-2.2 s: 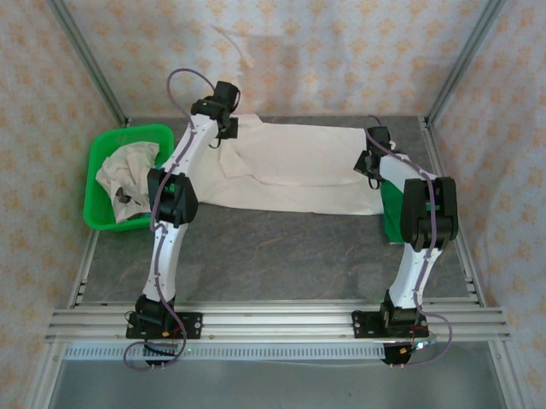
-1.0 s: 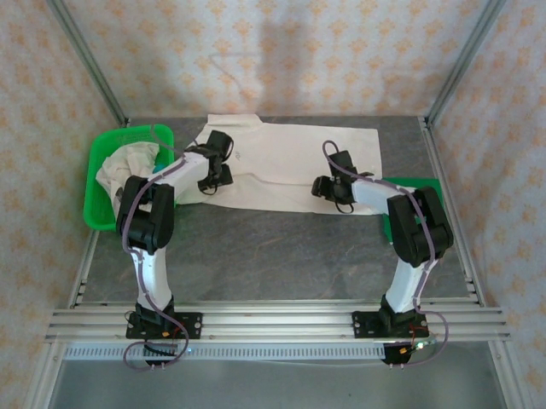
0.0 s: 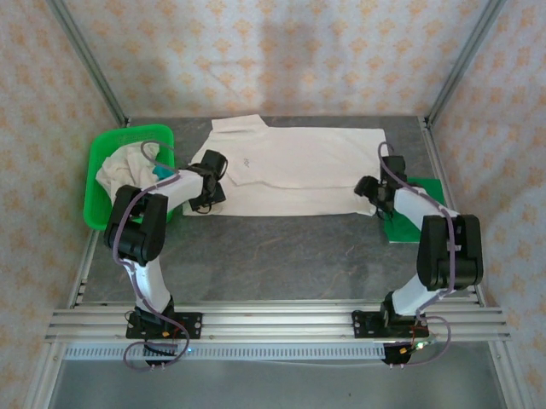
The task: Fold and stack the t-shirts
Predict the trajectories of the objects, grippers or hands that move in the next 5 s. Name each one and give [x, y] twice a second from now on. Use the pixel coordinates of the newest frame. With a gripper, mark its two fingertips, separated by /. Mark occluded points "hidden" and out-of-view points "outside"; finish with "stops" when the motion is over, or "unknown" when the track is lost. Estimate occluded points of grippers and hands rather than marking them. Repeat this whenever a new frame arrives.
white t-shirt: [288, 170] [290, 170] [289, 171] [288, 174] [288, 179] stops
folded green t-shirt: [416, 210] [433, 216] stops
robot's left gripper: [199, 203]/[215, 197] [197, 203]/[213, 198] [196, 206]/[213, 201] [193, 213]/[209, 207] [189, 223]/[208, 217] [220, 194]/[236, 184] [233, 196]/[240, 189] [232, 199]/[242, 189] [234, 196]/[240, 189] [239, 195]/[239, 195] [237, 193]/[242, 187]
robot's right gripper: [361, 190]/[379, 200] [387, 198]/[404, 212] [358, 192]/[377, 202] [363, 198]/[381, 210] [358, 208]/[378, 220] [315, 196]/[339, 193] [303, 202]/[325, 193] stops

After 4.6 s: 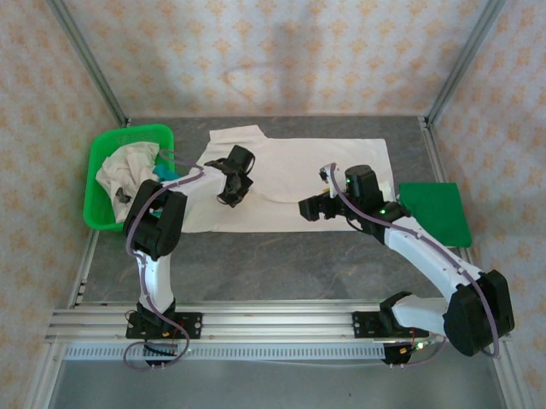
robot's left gripper: [239, 193]/[239, 193] [235, 199]/[240, 193] [237, 197]/[239, 195] [241, 185]/[241, 185] [247, 176]/[264, 161] [234, 176]/[256, 158] [230, 179]/[247, 161] [239, 170]/[255, 151] [250, 159]/[267, 140] [230, 152]/[253, 135] [211, 196]/[236, 183]
robot's right gripper: [301, 203]/[323, 193] [301, 202]/[323, 192] [300, 203]/[322, 193] [300, 202]/[322, 193] [300, 202]/[322, 193] [299, 201]/[321, 192] [298, 202]/[320, 193] [298, 202]/[320, 193] [300, 200]/[322, 192] [319, 175]/[343, 178] [329, 177]/[349, 183]

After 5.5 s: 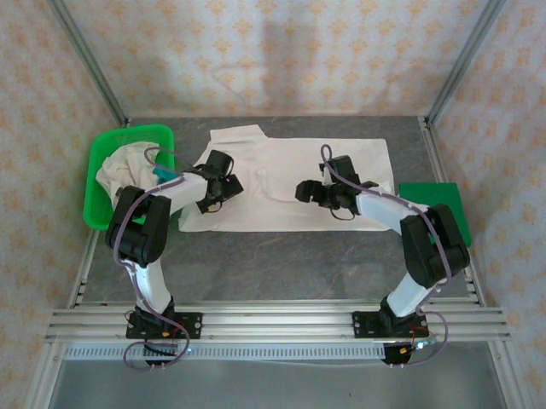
white t-shirt: [288, 183] [288, 183] [288, 182] [293, 190] [293, 190] [292, 201] [292, 209] stops
robot's left gripper: [209, 203]/[233, 189] [209, 203]/[233, 189] [208, 204]/[233, 190] [206, 215]/[231, 201] [217, 167]/[241, 152] [214, 194]/[238, 181] [209, 205]/[233, 191] [214, 156]/[233, 143] [215, 155]/[228, 146] [207, 158]/[217, 151] [213, 154]/[213, 154]
robot's right gripper: [300, 194]/[318, 198] [299, 190]/[318, 196] [313, 172]/[331, 180] [319, 180]/[338, 188] [320, 171]/[339, 179] [320, 181]/[339, 188] [321, 196]/[340, 204] [320, 183]/[339, 191] [320, 183]/[339, 191] [320, 188]/[340, 195] [324, 185]/[344, 193]

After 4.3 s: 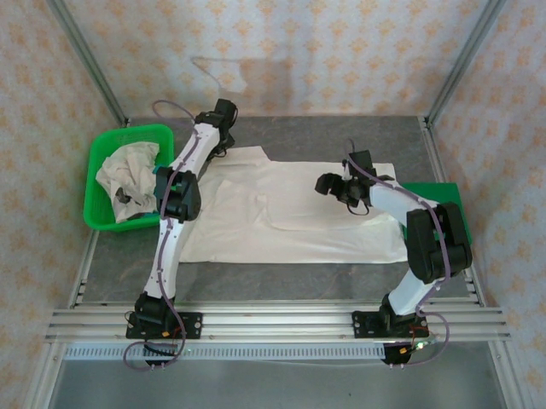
white t-shirt: [292, 211] [292, 211] [292, 211] [292, 211] [292, 211] [292, 211] [291, 208] [291, 209] [290, 214] [292, 219] [292, 225]
robot's left gripper: [208, 154]/[221, 146] [210, 155]/[213, 154] [213, 154]/[213, 154] [214, 153]/[214, 153] [214, 153]/[214, 153] [217, 152]/[217, 152] [214, 125]/[214, 125] [216, 136]/[216, 136] [207, 143]/[207, 143] [202, 158]/[202, 158] [196, 176]/[196, 176]
robot's right gripper: [320, 187]/[340, 195] [320, 187]/[340, 195] [354, 158]/[373, 168] [372, 159]/[389, 167] [383, 161]/[392, 165] [388, 165]/[388, 165] [393, 156]/[393, 156] [392, 158]/[392, 158] [394, 169]/[394, 169] [397, 176]/[397, 176] [398, 185]/[398, 185]

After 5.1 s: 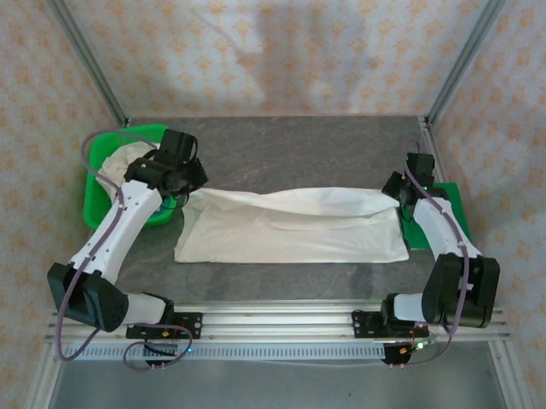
robot's left gripper: [196, 180]/[196, 180] [192, 199]/[192, 199] [189, 223]/[189, 223] [186, 230]/[186, 230] [187, 243]/[187, 243] [187, 245]/[187, 245] [172, 249]/[198, 235] [179, 241]/[195, 231] [188, 231]/[199, 224] [194, 226]/[194, 226] [186, 216]/[195, 210]
robot's right gripper: [398, 187]/[398, 187] [398, 191]/[398, 191] [398, 200]/[398, 200] [399, 214]/[399, 214] [396, 225]/[396, 225] [394, 230]/[394, 231] [384, 210]/[400, 223] [333, 214]/[352, 220] [332, 211]/[350, 218] stops

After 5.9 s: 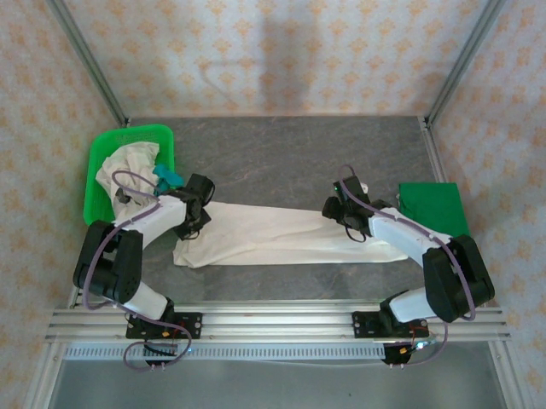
white t-shirt: [288, 236] [288, 236] [288, 235] [289, 234] [293, 225] [296, 211] [297, 209] [295, 210] [296, 210] [313, 200] [330, 199]
robot's left gripper: [191, 227]/[191, 227] [191, 213]/[191, 213] [176, 224]/[198, 210] [197, 235]/[209, 227] [213, 209]/[225, 202] [231, 160]/[244, 153] [227, 156]/[250, 142] [195, 162]/[223, 147] [192, 215]/[220, 200] [213, 211]/[242, 199] [266, 223]/[293, 216]
robot's right gripper: [330, 209]/[349, 216] [330, 208]/[348, 215] [329, 208]/[347, 214] [322, 211]/[339, 216] [328, 212]/[345, 218] [324, 216]/[341, 221] [311, 195]/[329, 199] [278, 161]/[295, 163] [260, 164]/[270, 166] [303, 146]/[312, 151] [338, 145]/[351, 152]

